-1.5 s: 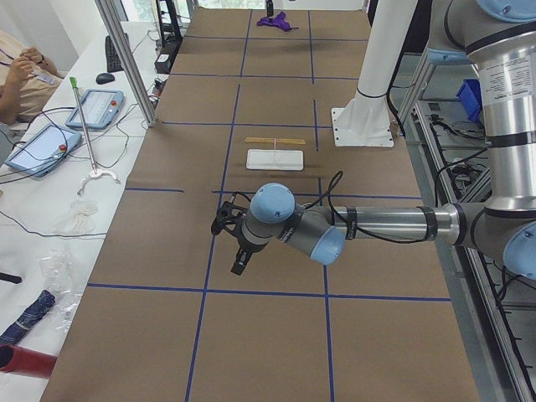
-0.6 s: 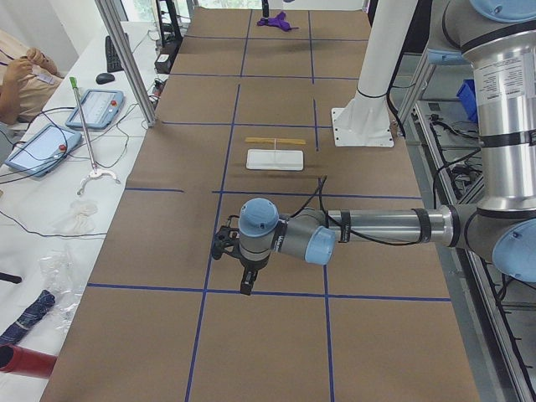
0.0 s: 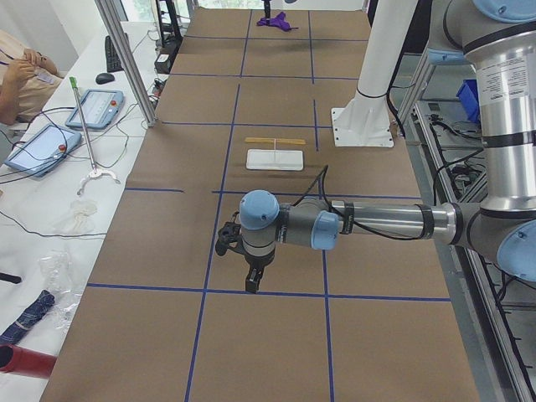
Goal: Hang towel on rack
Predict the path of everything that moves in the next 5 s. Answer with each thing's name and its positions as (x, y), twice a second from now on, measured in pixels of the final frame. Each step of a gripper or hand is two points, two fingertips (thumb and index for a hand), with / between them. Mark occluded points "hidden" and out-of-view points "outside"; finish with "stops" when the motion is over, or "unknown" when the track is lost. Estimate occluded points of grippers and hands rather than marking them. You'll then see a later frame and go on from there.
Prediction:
purple towel: (276, 22) (276, 22) (276, 22) (276, 22) (276, 22) (276, 24) (270, 42) (263, 60) (265, 77) (270, 91) (271, 104)
hand on the right: (26, 54)/(22, 56) (25, 53)/(20, 53) (24, 51)/(18, 50) (21, 49)/(15, 48) stops
robot's left gripper: (255, 288)/(265, 260) (254, 286)/(264, 258) (254, 285)/(264, 258) (252, 284)/(263, 256) (252, 282)/(263, 254) (249, 276)/(260, 249) (235, 266)/(248, 239) (236, 226)/(244, 199) (234, 163)/(236, 137) (241, 120)/(239, 97) (259, 100)/(252, 79)
robot's right gripper: (270, 22)/(270, 15) (280, 24)/(279, 16) (286, 27)/(286, 20) (289, 29)/(289, 22) (291, 28)/(291, 27) (286, 24)/(286, 24) (276, 18)/(276, 18) (265, 31)/(265, 31) (266, 51)/(266, 51) (273, 65)/(273, 65) (275, 69)/(275, 69)

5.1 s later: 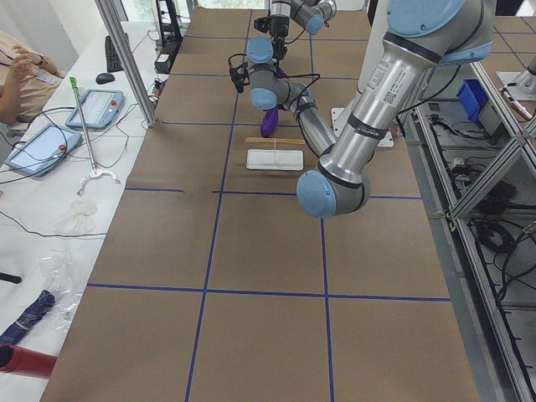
purple towel: (271, 107) (273, 108) (275, 109) (275, 109) (275, 109) (275, 110) (275, 113) (271, 126) (267, 140) (265, 147) (266, 149)
hand on the left: (31, 62)/(29, 55) (29, 60)/(27, 53) (27, 58)/(24, 50) (30, 59)/(28, 52) (31, 60)/(29, 53) (23, 58)/(18, 50) (28, 60)/(25, 53) (29, 61)/(26, 54) (31, 62)/(29, 56) stops
robot's left gripper: (263, 97)/(254, 77) (269, 92)/(259, 74) (273, 92)/(264, 79) (271, 90)/(268, 86) (270, 88)/(270, 87) (270, 88)/(270, 87) (270, 92)/(270, 92) (264, 112)/(264, 112) (265, 141)/(265, 141) (262, 153)/(262, 152) (263, 165)/(259, 145)
robot's right gripper: (275, 70)/(276, 70) (277, 71)/(277, 71) (276, 71)/(277, 71) (276, 72)/(276, 72) (276, 72)/(276, 72) (274, 71)/(277, 72) (270, 59)/(280, 64) (267, 51)/(278, 54) (265, 53)/(277, 56) (265, 53)/(276, 56) (263, 49)/(274, 52)

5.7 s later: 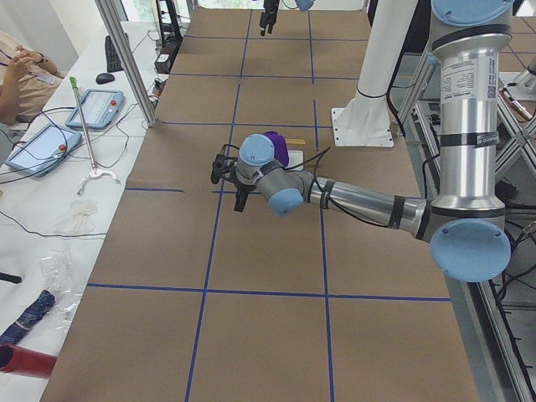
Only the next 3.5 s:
hand on the right: (22, 51)/(16, 48) (23, 54)/(17, 54) (24, 54)/(18, 54) (25, 53)/(19, 53) (26, 53)/(20, 54) stops
robot's left gripper: (238, 206)/(244, 182) (224, 252)/(239, 229) (235, 276)/(248, 250) (251, 280)/(257, 251) (253, 281)/(259, 252) (251, 278)/(258, 249) (248, 270)/(256, 242) (239, 261)/(248, 234)
robot's right gripper: (264, 35)/(271, 33) (268, 18)/(270, 12) (277, 4)/outside (279, 5)/outside (279, 7)/(278, 1) (279, 12)/(278, 6) (277, 13)/(275, 7) (275, 14)/(273, 8)

